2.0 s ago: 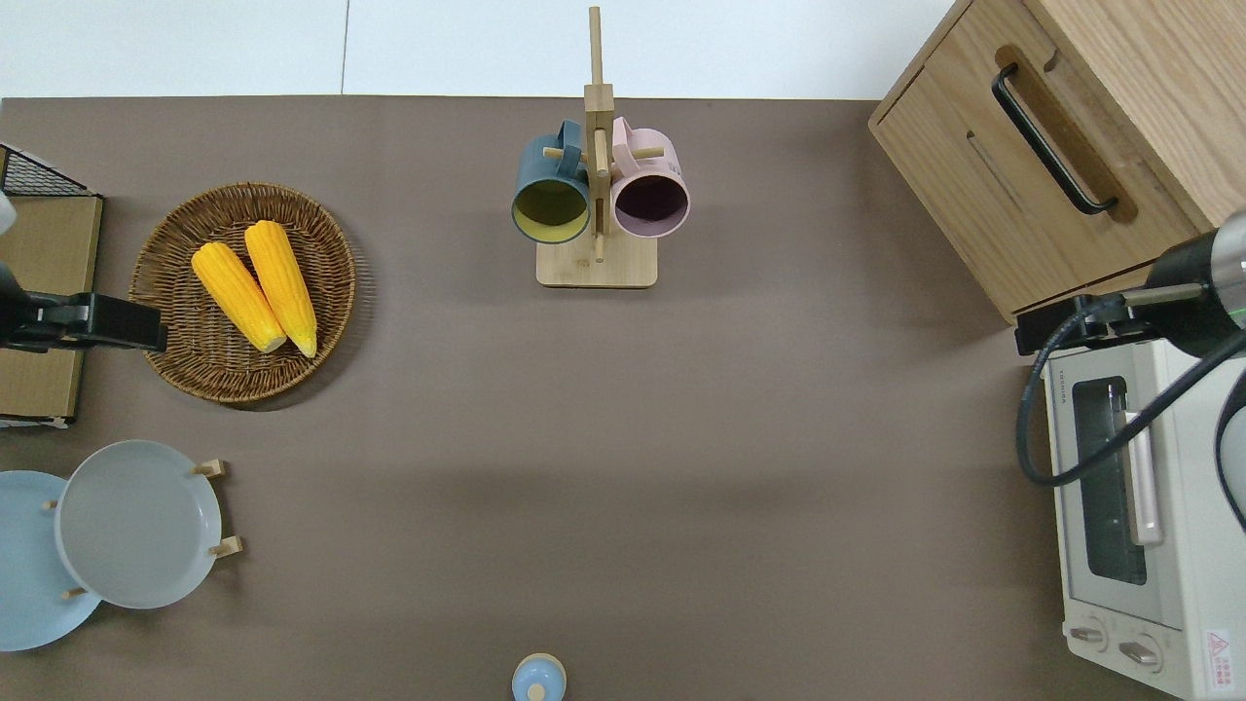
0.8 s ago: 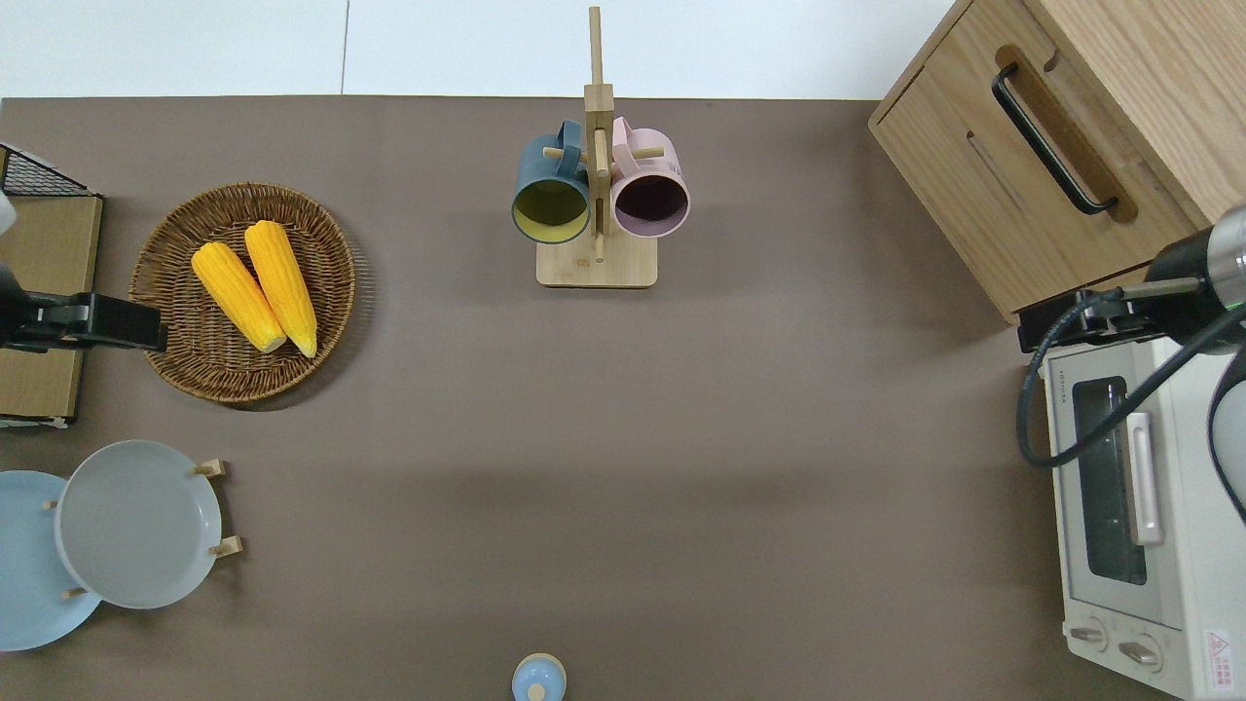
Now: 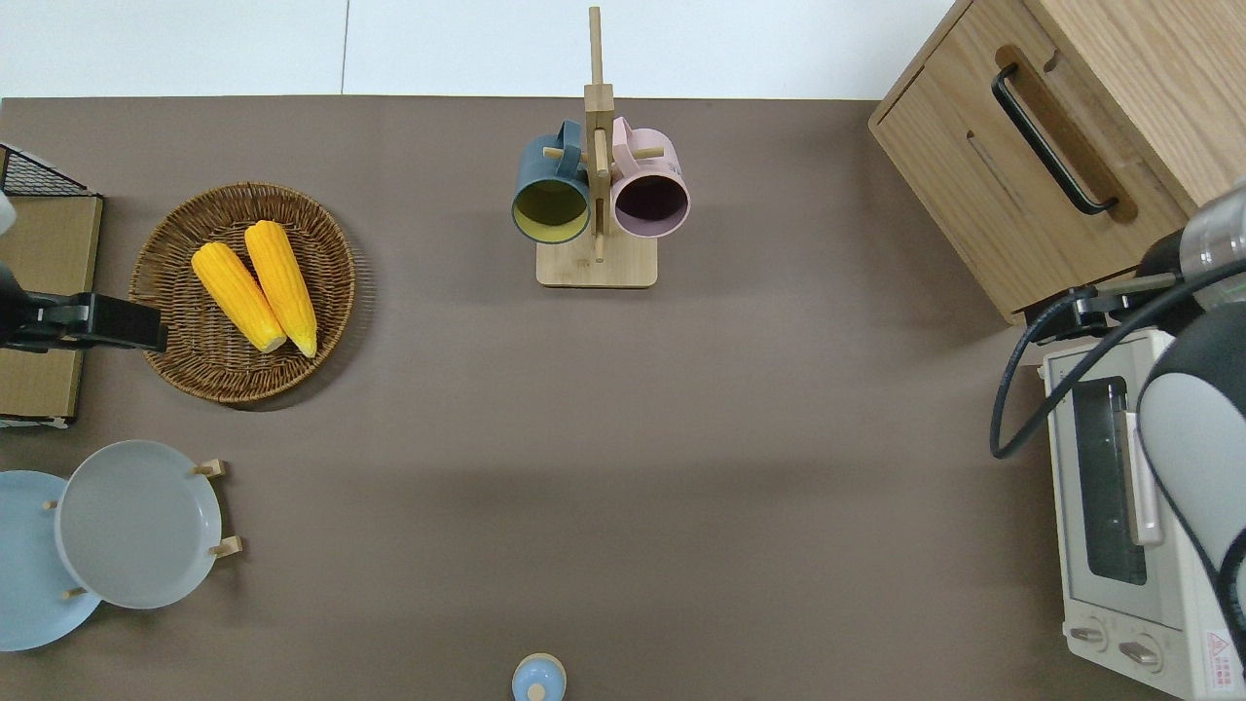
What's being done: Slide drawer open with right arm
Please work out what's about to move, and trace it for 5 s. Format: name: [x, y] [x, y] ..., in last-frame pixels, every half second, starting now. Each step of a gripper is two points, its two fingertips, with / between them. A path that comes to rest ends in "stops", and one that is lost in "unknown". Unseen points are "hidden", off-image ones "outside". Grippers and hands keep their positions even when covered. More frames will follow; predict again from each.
right gripper: [1030, 312]/[1036, 337] [1074, 253]/[1080, 276] [1119, 195]/[1123, 216] [1140, 138]/[1140, 158] [1098, 86]/[1086, 106] [1066, 91]/[1055, 109] [1053, 100]/[1043, 115] [1050, 108]/[1041, 121] [1052, 118]/[1044, 129] stops

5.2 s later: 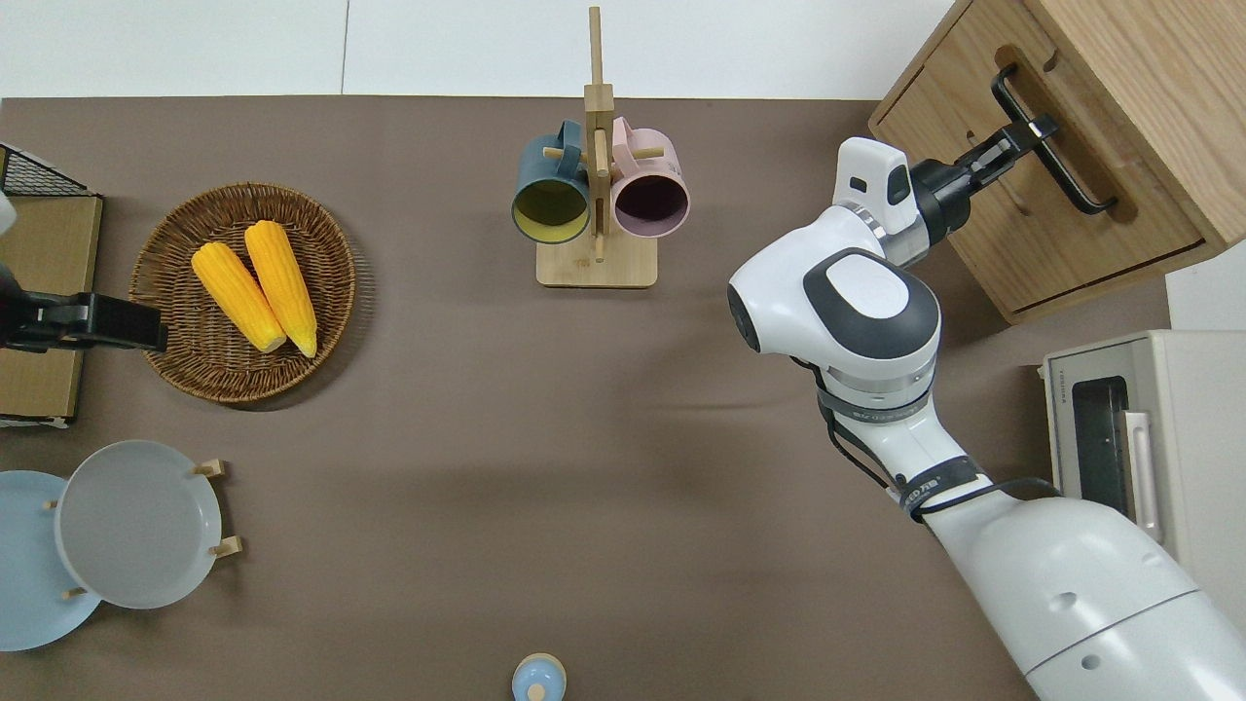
wooden drawer with black handle: [1174, 74] [1163, 82] [1108, 114] [1025, 164] [981, 193] [965, 206] stops
small green carton: hidden hidden [1081, 159] [1000, 208] [956, 234] [939, 250] stops
right gripper: [1053, 125]/[1047, 132] [1042, 132]/[1036, 140] [982, 165]/[977, 173] [891, 218]/[887, 226] [843, 247]/[839, 257] [825, 266]/[821, 273] [822, 267]/[818, 276] [813, 267]/[809, 277] [793, 273]/[790, 283] [796, 288]/[793, 300] [849, 296]/[839, 312]

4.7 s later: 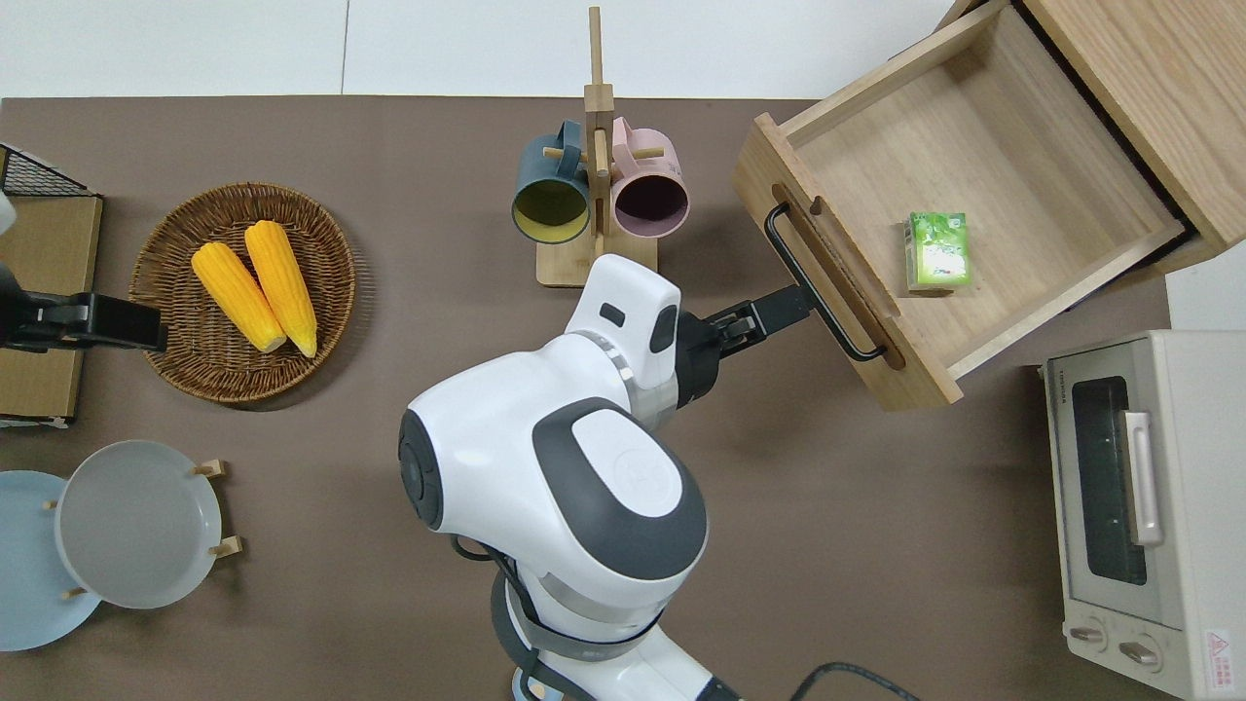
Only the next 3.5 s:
right gripper: [812, 296]/[802, 310] [878, 297]/[869, 315] [915, 312]/[915, 335] [944, 308]/[946, 333] [973, 304]/[976, 331] [1001, 300]/[1005, 329] stops

